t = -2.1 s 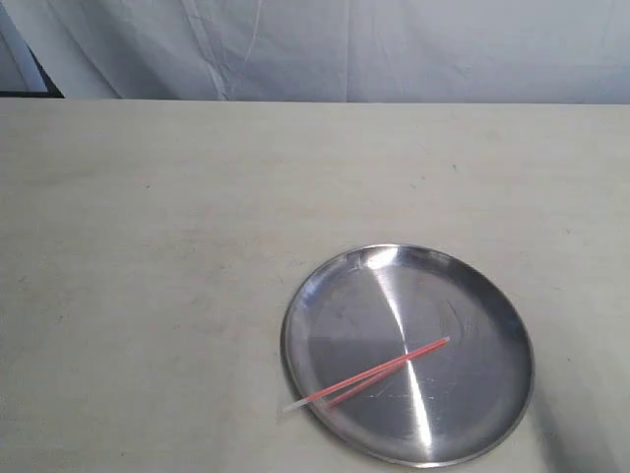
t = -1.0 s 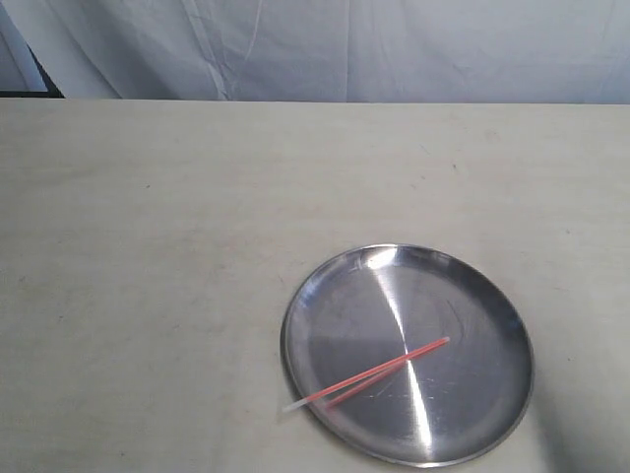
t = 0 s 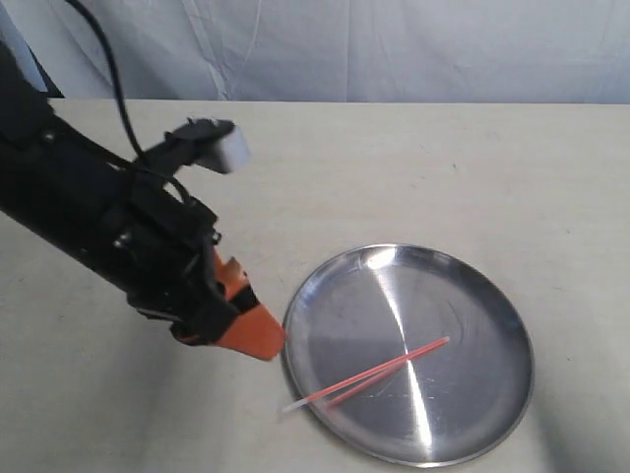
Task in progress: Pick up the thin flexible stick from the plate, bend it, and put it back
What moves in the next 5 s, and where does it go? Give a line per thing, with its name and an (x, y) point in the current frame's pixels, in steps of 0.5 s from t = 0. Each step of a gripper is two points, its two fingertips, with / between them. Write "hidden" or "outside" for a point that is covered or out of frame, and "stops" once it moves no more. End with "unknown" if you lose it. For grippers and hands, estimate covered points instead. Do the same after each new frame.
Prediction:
thin orange flexible stick: (366, 374) (366, 374) (366, 374) (366, 374) (361, 367) (374, 343) (461, 276) (530, 323) (543, 340) (552, 319) (558, 249)
robot's left gripper: (255, 325)/(281, 355) (309, 339)/(341, 379) (318, 351)/(346, 396) (319, 367)/(344, 413) (320, 385)/(327, 399) (332, 388)/(335, 393) (392, 303)/(395, 308) (472, 382)/(476, 390) (479, 390)/(482, 398) (489, 372)/(492, 380) (509, 322)/(513, 329)
robot's right gripper: outside outside outside outside outside outside outside/(628, 307) outside/(618, 300) (607, 290)/(605, 294) (623, 279)/(621, 283) (623, 170)/(625, 174)

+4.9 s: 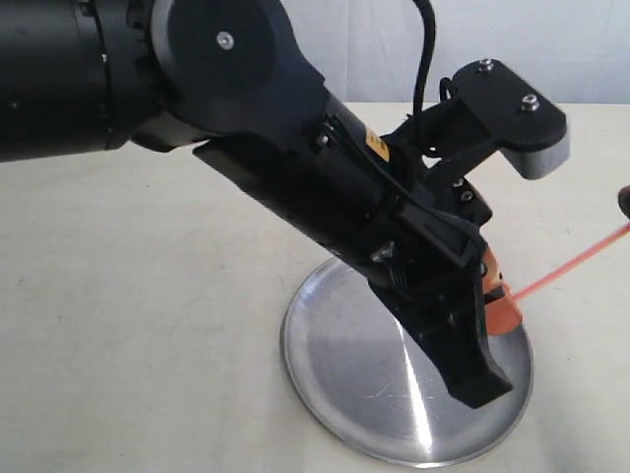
thin orange flexible stick: (569, 266) (515, 193) (459, 172) (424, 164) (412, 171) (412, 156) (394, 155) (381, 168) (362, 178) (344, 182) (329, 192)
robot's left gripper: (514, 331)/(518, 339) (477, 283)/(481, 290) (422, 250)/(426, 257) (412, 221)/(415, 229) (407, 209)/(411, 216) (410, 161)/(414, 168) (372, 92)/(377, 98) (386, 95)/(391, 100) (342, 129)/(346, 134) (335, 128)/(339, 132) (310, 152)/(314, 156)
robot's right gripper: outside (539, 112)/(542, 116) (474, 106)/(476, 109) (411, 99)/(414, 101) (387, 120)/(391, 123) (386, 123)/(390, 126) (377, 130)/(380, 132) (364, 147)/(368, 148) (347, 161)/(351, 162) (336, 161)/(339, 162) (314, 179)/(317, 180)

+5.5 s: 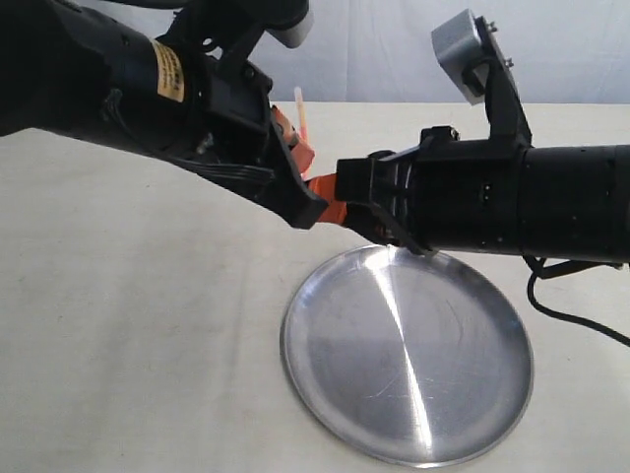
thin orange flexible stick: (315, 203) (298, 222) (282, 241) (288, 255) (299, 267) (302, 268) (289, 266) (281, 252) (293, 231) (302, 219) (308, 207)
robot's left gripper: (302, 157)/(306, 161) (288, 162)/(292, 164) (318, 169)/(319, 169) (242, 148)/(242, 148) (187, 183)/(213, 219) (223, 233)/(235, 299) (232, 286)/(233, 292) (271, 275)/(272, 277) (296, 252)/(297, 254) (309, 238)/(310, 240) (316, 222)/(317, 223)
robot's right gripper: (295, 200)/(299, 201) (298, 205)/(302, 205) (281, 221)/(285, 220) (292, 231)/(296, 230) (302, 246)/(306, 245) (299, 249)/(303, 249) (276, 262)/(280, 262) (279, 263)/(283, 262) (280, 266)/(283, 265) (285, 269)/(289, 268) (287, 264)/(291, 263)

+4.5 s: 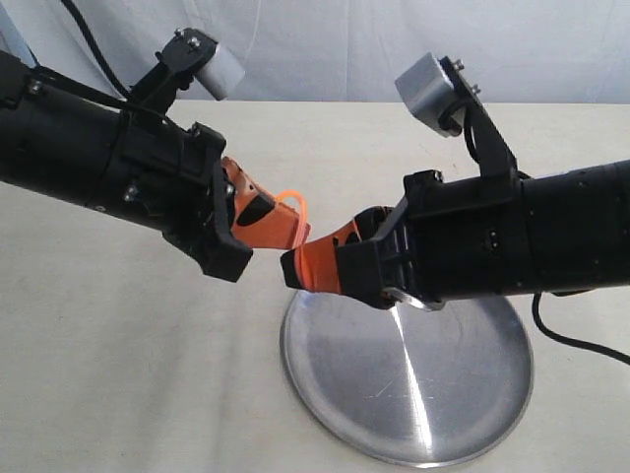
thin orange flexible stick: (302, 219) (308, 207) (315, 200) (317, 196) (319, 200) (322, 208) (321, 209) (318, 208) (319, 199) (322, 187) (333, 195)
robot's left gripper: (309, 238)/(310, 240) (316, 222)/(317, 223) (325, 210)/(326, 211) (326, 204)/(328, 205) (326, 208)/(328, 209) (328, 216)/(330, 217) (327, 219)/(329, 220) (326, 220)/(327, 220) (328, 209)/(330, 209) (331, 195)/(333, 195) (344, 203)/(345, 203)
robot's right gripper: (285, 269)/(289, 268) (287, 264)/(291, 263) (292, 263)/(296, 262) (296, 262)/(300, 261) (304, 273)/(307, 270) (318, 284)/(321, 280) (314, 287)/(316, 281) (299, 289)/(301, 283) (303, 280)/(304, 274) (313, 265)/(314, 259) (315, 268)/(316, 261)

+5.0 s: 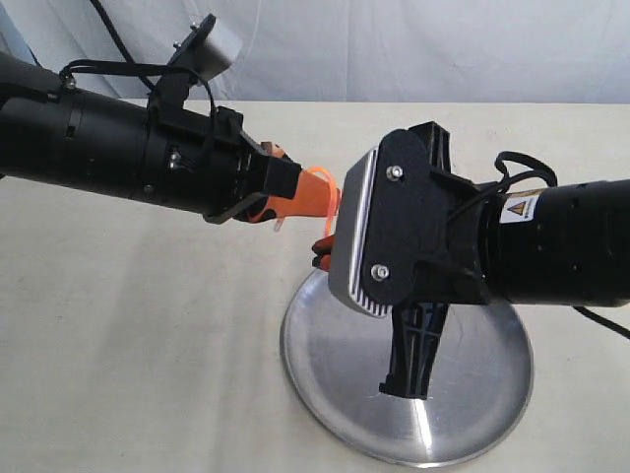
thin orange flexible stick: (333, 195) (335, 195) (330, 199) (326, 205) (322, 211) (319, 217) (317, 225) (293, 252) (319, 248) (391, 286) (431, 333)
robot's left gripper: (344, 203)/(345, 203) (346, 203)/(348, 203) (342, 205)/(344, 206) (337, 211)/(338, 212) (333, 223)/(334, 223) (331, 224)/(332, 225) (329, 239)/(330, 241) (312, 213)/(345, 231) (189, 177)/(225, 181) (183, 185)/(216, 186) (208, 196)/(208, 196)
robot's right gripper: (315, 268)/(316, 261) (316, 264)/(316, 258) (312, 267)/(313, 261) (303, 263)/(305, 258) (275, 270)/(279, 265) (269, 273)/(273, 270) (259, 287)/(264, 285) (250, 301)/(254, 299) (295, 256)/(299, 255) (379, 293)/(383, 292) (427, 339)/(431, 338)

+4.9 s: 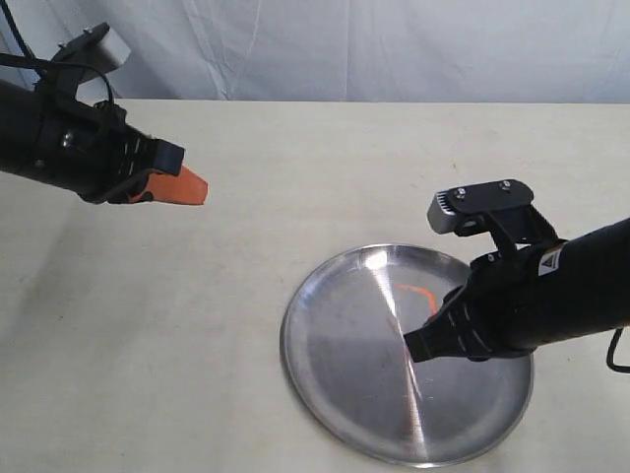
thin orange flexible stick: (433, 325) (422, 365) (420, 370) stops
robot's left gripper: (206, 194)/(207, 194) (210, 202)/(211, 202) (203, 172)/(203, 172) (126, 210)/(126, 211) (120, 217)/(120, 217) (119, 219)/(119, 219) (118, 220)/(119, 220) (114, 218)/(114, 218) (114, 218)/(114, 218) outside outside
robot's right gripper: (427, 333)/(431, 331) (401, 343)/(450, 323) (444, 287)/(445, 287) (506, 244)/(507, 243) (517, 242)/(518, 241) outside outside outside outside stops

